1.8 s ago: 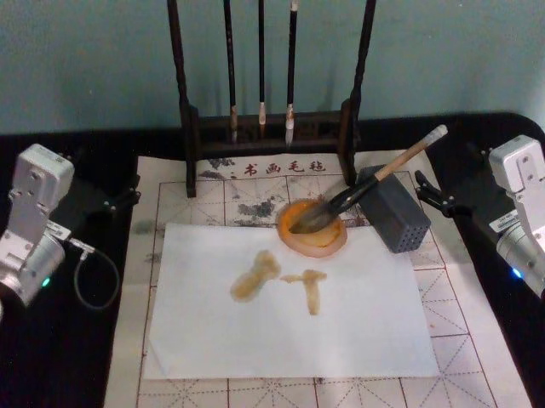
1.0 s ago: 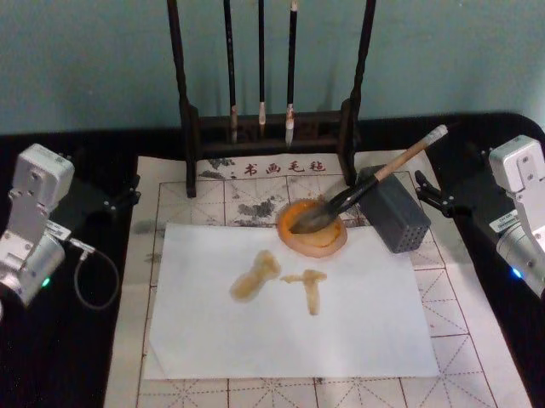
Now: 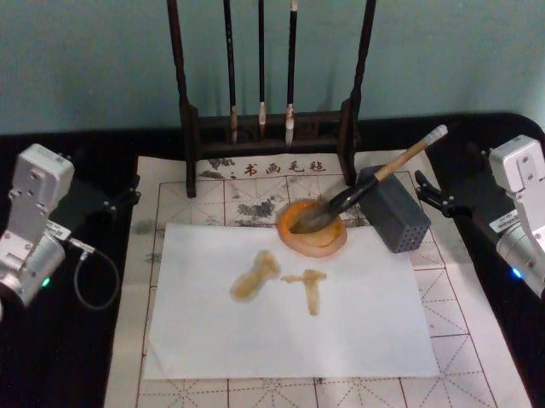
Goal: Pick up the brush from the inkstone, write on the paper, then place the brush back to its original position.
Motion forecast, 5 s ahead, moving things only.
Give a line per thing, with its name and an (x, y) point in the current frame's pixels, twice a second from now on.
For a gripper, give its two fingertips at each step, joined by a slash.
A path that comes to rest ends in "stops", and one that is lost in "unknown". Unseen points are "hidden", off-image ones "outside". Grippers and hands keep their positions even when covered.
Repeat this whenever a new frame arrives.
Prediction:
robot's right gripper: (419, 173)/(469, 146) (419, 173)/(469, 146) (419, 173)/(469, 146) (419, 173)/(469, 146) (418, 174)/(466, 151) (415, 169)/(460, 162) (414, 157)/(450, 171) (406, 144)/(436, 167) (399, 132)/(426, 159) (394, 131)/(420, 159) (394, 129)/(420, 157)

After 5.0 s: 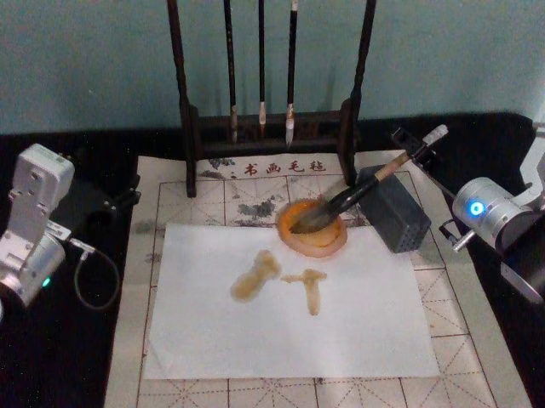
large calligraphy brush with wooden handle: (366, 183) (366, 183) (366, 183) (366, 183) (367, 182) (369, 174) (370, 152) (368, 128) (359, 122) (352, 133) (352, 146)
robot's right gripper: (394, 129)/(420, 157) (393, 129)/(421, 156) (394, 129)/(420, 154) (400, 135)/(414, 149) (405, 140)/(411, 146) (405, 131)/(411, 136) (404, 99)/(410, 103) (389, 68)/(397, 69) (368, 66)/(377, 63) (356, 80)/(365, 76) (355, 91)/(364, 86)

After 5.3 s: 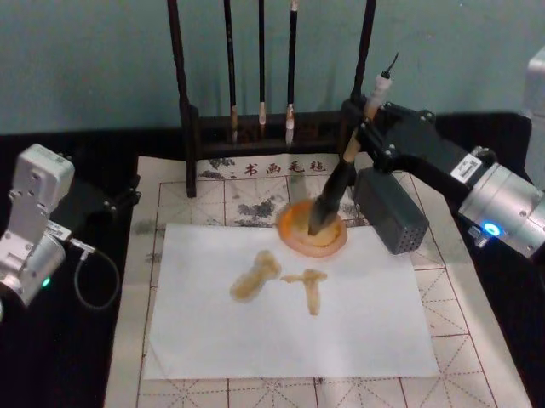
large calligraphy brush with wooden handle: (350, 157) (351, 187) (351, 211) (346, 216) (341, 220) (344, 221) (351, 223) (358, 216) (363, 204) (369, 186) (374, 151)
robot's right gripper: (351, 108)/(360, 101) (353, 140)/(361, 133) (351, 164)/(358, 156) (344, 167)/(352, 159) (340, 173)/(348, 165) (342, 174)/(350, 166) (351, 176)/(359, 168) (360, 176)/(368, 169) (364, 171)/(372, 163) (378, 131)/(386, 125) (396, 91)/(404, 90)

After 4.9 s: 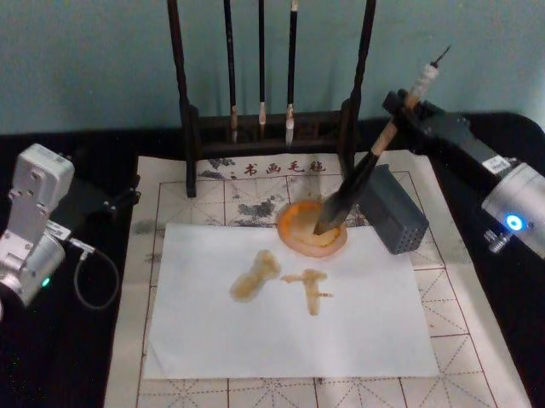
large calligraphy brush with wooden handle: (374, 153) (375, 142) (372, 152) (372, 159) (369, 166) (367, 173) (365, 176) (365, 178) stops
robot's right gripper: (393, 95)/(401, 93) (402, 85)/(409, 88) (405, 100)/(410, 105) (407, 110)/(412, 116) (403, 119)/(408, 125) (401, 126)/(406, 132) (400, 131)/(405, 138) (401, 133)/(406, 139) (401, 132)/(407, 139) (396, 127)/(409, 143) (390, 120)/(415, 150)

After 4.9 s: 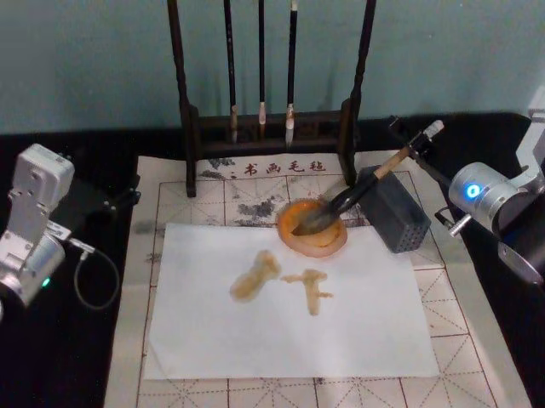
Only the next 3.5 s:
robot's right gripper: (392, 122)/(413, 148) (390, 120)/(416, 151) (399, 132)/(427, 161) (402, 157)/(440, 170) (394, 166)/(439, 162) (387, 174)/(435, 163) stops

